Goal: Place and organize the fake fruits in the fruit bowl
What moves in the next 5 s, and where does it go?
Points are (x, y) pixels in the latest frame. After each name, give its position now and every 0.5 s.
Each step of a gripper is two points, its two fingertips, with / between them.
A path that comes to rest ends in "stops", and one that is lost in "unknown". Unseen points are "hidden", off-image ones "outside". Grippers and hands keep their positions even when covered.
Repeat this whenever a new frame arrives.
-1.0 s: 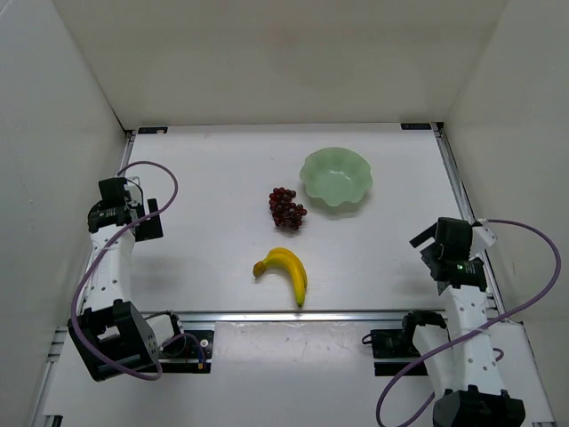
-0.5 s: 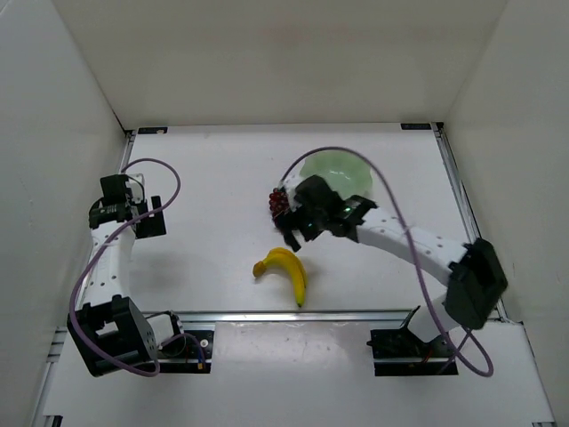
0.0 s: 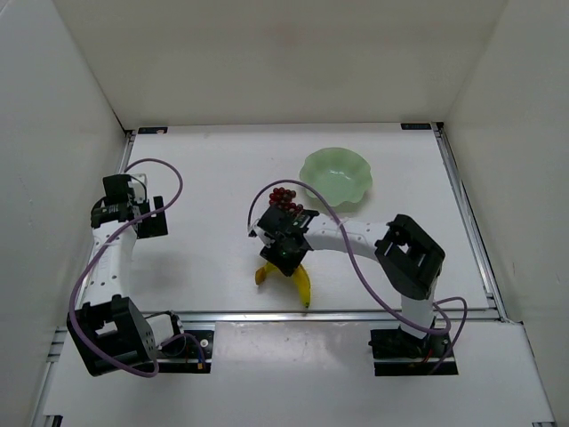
yellow banana bunch: (288, 276) (324, 170) (335, 175) (336, 178) stops
dark red grape bunch: (286, 209) (286, 209) (286, 209) (286, 209) (288, 211) (283, 214) (286, 169) hidden hidden (321, 169) (321, 169)
robot's left gripper: (130, 236)/(161, 232) (133, 235)/(164, 232) (146, 218)/(177, 220) (236, 175)/(258, 192) (273, 199)/(294, 211) (275, 211)/(286, 217) (271, 164)/(282, 172) (318, 150)/(328, 159) (314, 150)/(333, 169) (197, 127)/(229, 136) (125, 246)/(156, 238)
robot's right gripper: (286, 273)/(293, 262) (322, 164)/(339, 162) (332, 157)/(349, 158) (349, 148)/(380, 152) (383, 179)/(415, 191) (386, 178)/(418, 191) (387, 179)/(419, 192) (393, 184)/(425, 197) (401, 184)/(434, 199) (404, 205)/(433, 222) (406, 214)/(432, 234)

